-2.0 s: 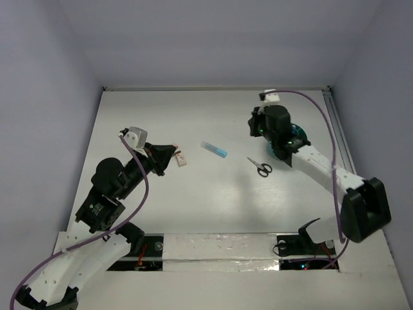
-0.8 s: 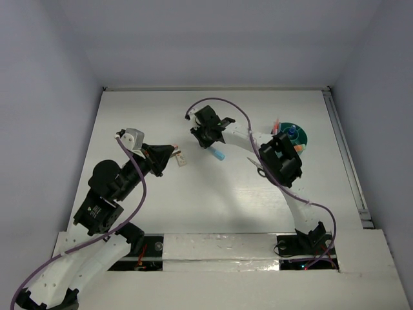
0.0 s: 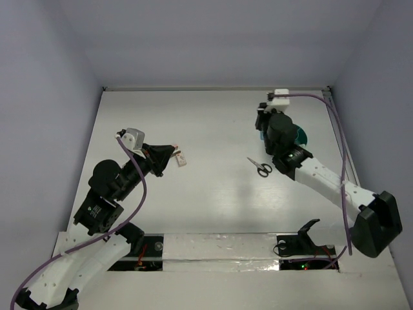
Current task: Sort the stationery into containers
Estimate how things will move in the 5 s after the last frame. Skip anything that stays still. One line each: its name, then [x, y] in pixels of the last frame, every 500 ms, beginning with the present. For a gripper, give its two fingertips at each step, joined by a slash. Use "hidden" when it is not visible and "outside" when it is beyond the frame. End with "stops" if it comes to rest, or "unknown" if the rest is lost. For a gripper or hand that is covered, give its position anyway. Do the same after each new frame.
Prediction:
blue highlighter: [263, 130] hidden hidden hidden hidden hidden hidden hidden [280, 143] [277, 142] [274, 141]
robot's right gripper: [260, 106]/[265, 106] [286, 117]/[291, 118] [289, 117]/[293, 118] [290, 120]/[294, 122] [286, 122]/[293, 125] [287, 124]/[287, 124] [262, 123]/[268, 122] [262, 132]/[271, 130] [266, 131]/[274, 130] [269, 132]/[277, 131] [272, 131]/[275, 130]

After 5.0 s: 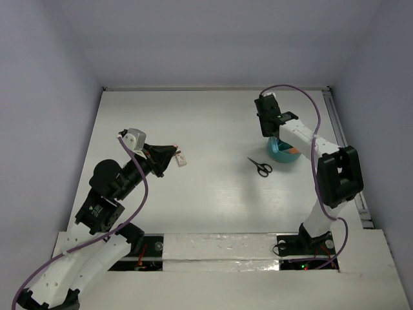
blue highlighter: [274, 141] hidden hidden hidden hidden hidden hidden hidden hidden hidden [290, 145]
robot's right gripper: [272, 131]/[275, 130] [277, 129]/[281, 129] [294, 122]/[298, 123] [297, 120]/[301, 121] [295, 121]/[299, 123] [294, 124]/[297, 126] [293, 123]/[297, 124] [292, 124]/[298, 127] [297, 120]/[304, 123] [303, 128]/[303, 128] [312, 141]/[312, 141]

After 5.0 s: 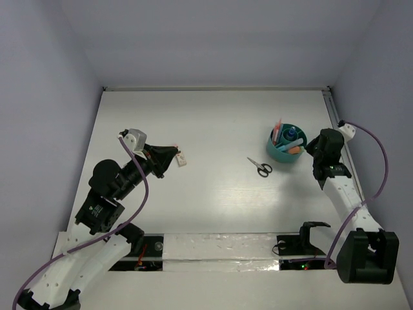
blue highlighter: [290, 145] [286, 144] [283, 141] hidden hidden hidden hidden [280, 138] [280, 138] hidden hidden
black-handled scissors: [261, 168] [261, 168] [261, 168] [261, 168] [261, 168] [261, 168] [261, 168] [260, 169] [255, 168] [242, 161] [233, 160]
robot's left gripper: [175, 147]/[177, 148] [175, 147]/[177, 148] [175, 147]/[177, 148] [175, 147]/[177, 148] [174, 145]/[177, 146] [176, 144]/[179, 145] [176, 145]/[178, 146] [176, 145]/[178, 147] [181, 145]/[185, 147] [193, 152]/[201, 153] [215, 152]/[224, 153]
robot's right gripper: [313, 141]/[313, 141] [304, 145]/[304, 145] [296, 147]/[296, 147] [289, 148]/[289, 148] [260, 151]/[260, 151] [258, 168]/[262, 168] [255, 172]/[261, 172] [255, 175]/[256, 175] [249, 170]/[249, 170] [236, 164]/[236, 164] [231, 167]/[231, 167]

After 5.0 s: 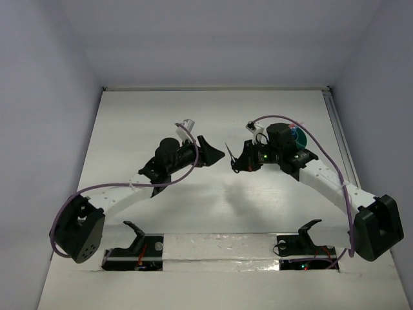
black-handled scissors: [233, 160] [228, 165] [228, 166] [225, 152] [220, 146] [221, 146] [225, 142] [244, 128] hidden hidden [296, 153]
robot's left gripper: [215, 152]/[224, 153] [222, 151]/[228, 150] [225, 150]/[226, 150] [219, 138]/[220, 137] [209, 131]/[209, 130] [209, 132]/[209, 131] [210, 139]/[213, 139] [187, 143]/[198, 145] [185, 155]/[198, 160] [184, 158]/[197, 165] [185, 158]/[197, 165]
robot's right gripper: [231, 167]/[231, 167] [227, 172]/[227, 172] [225, 173]/[225, 173] [225, 167]/[232, 164] [223, 157]/[228, 156] [225, 153]/[225, 152] [228, 148]/[228, 148] [249, 134]/[249, 134] [287, 141]/[287, 141] [303, 153]/[303, 153] [300, 153]/[300, 153]

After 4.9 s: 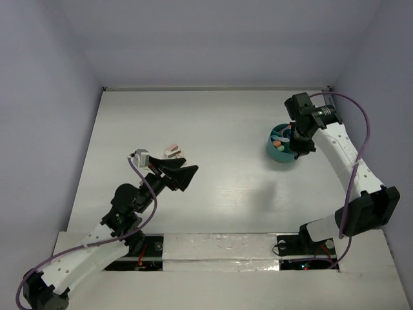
blue highlighter: [280, 138] [280, 138] [280, 138] hidden hidden hidden [288, 125] stops
black-handled scissors: [296, 154] [294, 148] [288, 144] [282, 142] [277, 139] [275, 135] [275, 134] [275, 134] [275, 134] [275, 134] hidden
robot's left gripper: [184, 158]/[197, 165] [185, 159]/[198, 165] [186, 159]/[198, 165] [187, 159]/[200, 166] [188, 160]/[201, 166] [189, 160]/[202, 165] [179, 156]/[181, 156] [160, 155]/[162, 155] [151, 156]/[154, 155] [155, 157]/[158, 156] [161, 157]/[165, 157]
robot's right gripper: [299, 154]/[299, 154] [298, 149]/[298, 149] [288, 146]/[288, 146] [284, 145]/[284, 145] [278, 144]/[284, 144] [279, 137]/[285, 137] [222, 139]/[222, 139] [177, 165]/[189, 159] [179, 159]/[185, 156] [199, 153]/[204, 150] [268, 140]/[274, 140]

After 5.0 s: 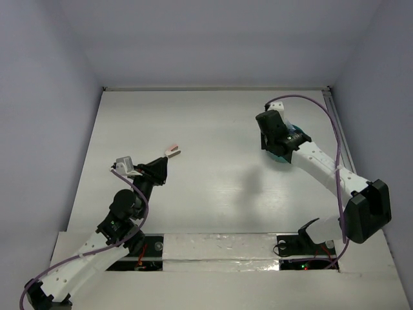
pink mini stapler: [173, 151] [173, 151] [173, 151] [173, 151] [173, 151] [173, 151] [173, 150] [173, 149] [207, 162] hidden hidden
robot's right gripper: [268, 140]/[274, 140] [281, 148]/[288, 148] [283, 149]/[290, 149] [282, 148]/[296, 148] [259, 136]/[259, 136] [180, 153]/[192, 151] [164, 153]/[178, 153] [169, 147]/[175, 146] [202, 159]/[208, 156] [238, 159]/[245, 156] [273, 139]/[280, 135]

